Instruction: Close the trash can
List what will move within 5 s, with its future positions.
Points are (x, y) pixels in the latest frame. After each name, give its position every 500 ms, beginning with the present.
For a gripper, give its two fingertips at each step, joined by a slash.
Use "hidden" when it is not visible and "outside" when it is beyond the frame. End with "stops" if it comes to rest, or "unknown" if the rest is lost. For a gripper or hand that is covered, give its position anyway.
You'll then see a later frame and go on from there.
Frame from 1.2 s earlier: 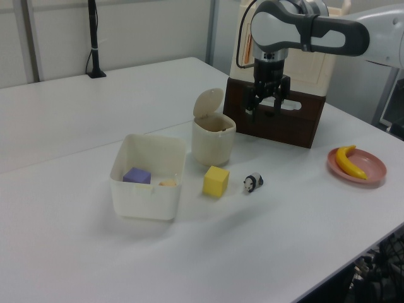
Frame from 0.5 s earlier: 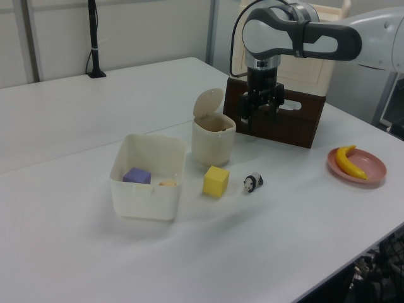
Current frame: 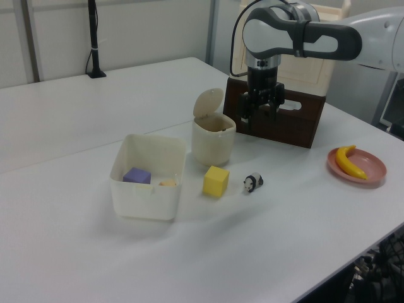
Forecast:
small cream trash can with lid: (213, 131) (213, 131) (213, 131) (213, 131) (213, 131) (213, 131) (213, 134) (213, 139) (213, 138) (213, 136) (213, 131)
gripper: (271, 121)/(247, 129) (270, 121)/(249, 129) (253, 119)/(248, 121) (223, 97)/(223, 97) (210, 79)/(210, 79) (215, 79)/(215, 79) (218, 104)/(218, 104) (225, 121)/(225, 121) (223, 126)/(223, 126) (228, 117)/(227, 117) (228, 116)/(227, 116)

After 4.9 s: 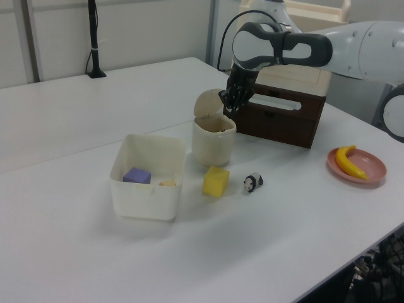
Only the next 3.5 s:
small cream trash can with lid: (213, 131) (213, 131) (213, 131) (213, 133) (213, 138) stops
gripper: (228, 117)/(228, 117) (218, 92)/(218, 92) (210, 71)/(210, 71) (207, 94)/(207, 94) (211, 111)/(211, 111) (210, 125)/(209, 125) (214, 126)/(213, 127) (248, 115)/(229, 120)

